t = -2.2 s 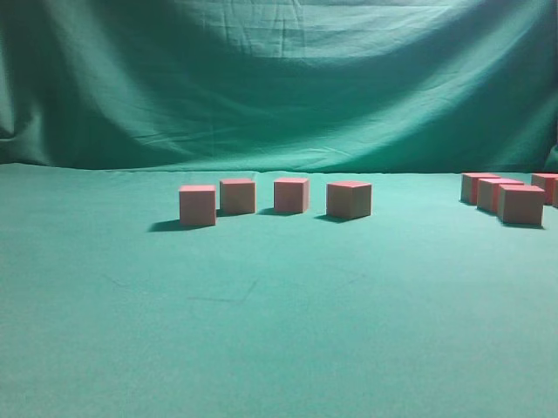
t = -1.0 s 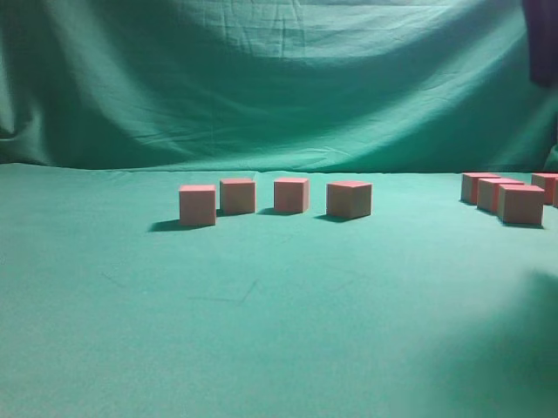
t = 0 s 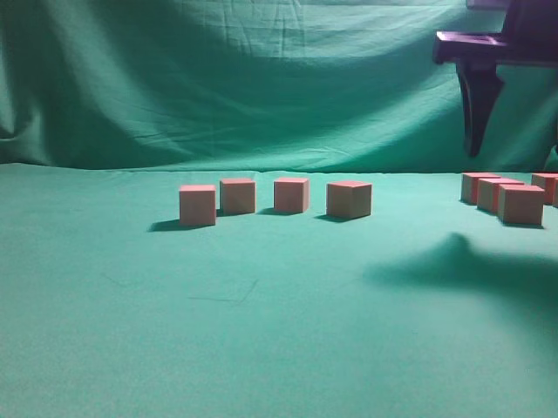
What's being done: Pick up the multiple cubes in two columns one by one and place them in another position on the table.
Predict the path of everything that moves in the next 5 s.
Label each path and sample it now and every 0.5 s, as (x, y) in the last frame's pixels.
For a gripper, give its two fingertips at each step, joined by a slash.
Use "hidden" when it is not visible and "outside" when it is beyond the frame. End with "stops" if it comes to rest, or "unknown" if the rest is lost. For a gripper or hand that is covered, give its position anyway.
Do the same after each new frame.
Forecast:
pink cube: (521, 205) (521, 205) (516, 157) (505, 104) (369, 81) (258, 75) (242, 135) (227, 196) (222, 210) (220, 212) (218, 214)
black robot gripper: (473, 155)/(556, 159) (464, 192)/(552, 199) (473, 161)/(542, 163) (478, 120)/(527, 116) (343, 99)/(394, 94) (232, 95)/(284, 88) (220, 155)/(266, 146) (208, 215)/(249, 204) (198, 218)/(256, 204) (188, 206)/(269, 190) (179, 194)/(282, 175)

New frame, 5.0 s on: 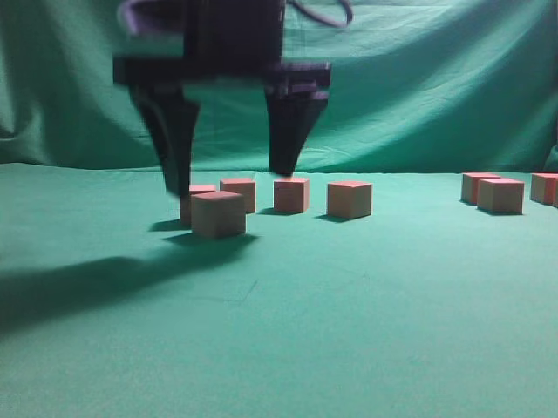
pink cube: hidden hidden hidden hidden hidden hidden hidden (534, 37) (431, 41) (318, 65) (278, 138)
black robot gripper: (179, 194)/(282, 175) outside outside outside outside outside outside (516, 54)/(556, 50) (417, 60)/(458, 59) (308, 86)/(347, 87) (273, 159)/(305, 153)

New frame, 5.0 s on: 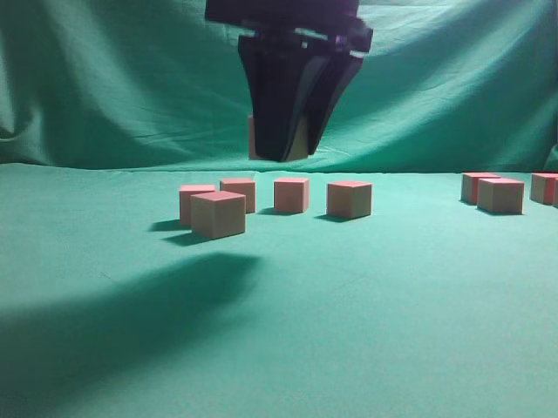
pink cube: (278, 138) (271, 194) (271, 211) (271, 215) (271, 217) stops
black robot gripper: (273, 159)/(305, 153) (266, 215)/(297, 204) (269, 232)/(297, 219) outside outside outside outside (519, 73)/(556, 68) (477, 141)/(548, 137) (460, 182)/(527, 177) (458, 204)/(525, 198)

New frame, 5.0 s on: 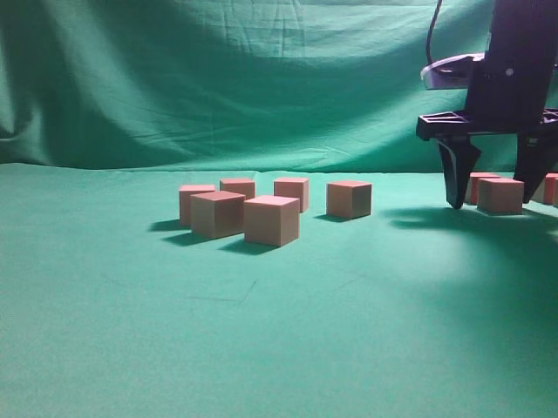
pink cube: (500, 195) (514, 154) (470, 71) (377, 65) (334, 117) (336, 164) (325, 208) (329, 226) (331, 231) stops
black robot gripper: (456, 207)/(524, 202) (485, 166)/(533, 157) (438, 89)/(487, 77) (339, 85)/(396, 71) (295, 135)/(354, 119) (302, 179)/(354, 165) (292, 222)/(344, 205) (297, 240)/(347, 221) (291, 248)/(356, 228) (277, 205)/(388, 187) (303, 72)/(429, 60)

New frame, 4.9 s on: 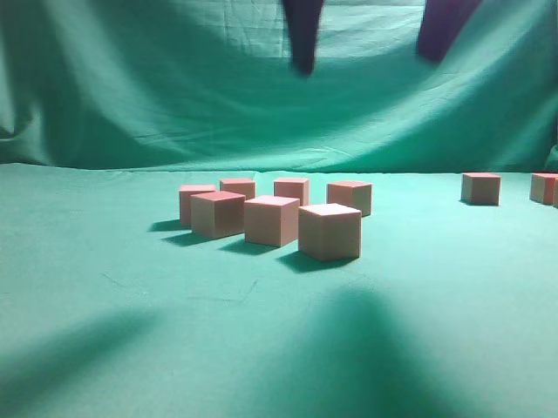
pink cube: (556, 193) (556, 193) (556, 193) (556, 193) (556, 193) (555, 178) (549, 99) (543, 20) hidden (534, 1) (401, 59)
black robot gripper: (303, 72)/(429, 60) outside outside outside (551, 175)/(556, 175) (543, 187)/(556, 185) (533, 108)/(556, 104) (523, 28)/(556, 23) outside outside (368, 80)/(436, 78)

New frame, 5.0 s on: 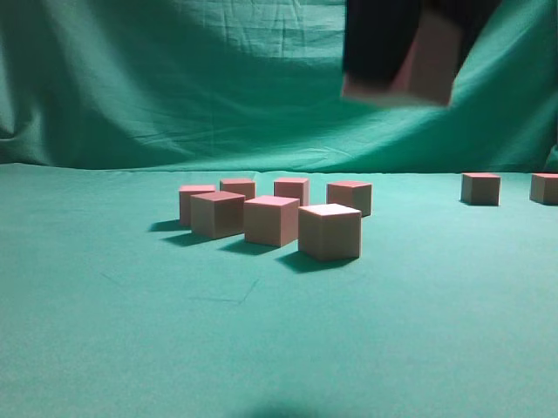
pink cube: (401, 59) (332, 160) (325, 221) (330, 246) (330, 250) stops
black robot gripper: (368, 80)/(436, 78) (308, 183)/(362, 173) (305, 243)/(354, 222) (310, 270)/(360, 242) (299, 280)/(375, 241) (288, 283)/(389, 235) (283, 117)/(396, 105) outside outside outside (442, 177)/(507, 174)

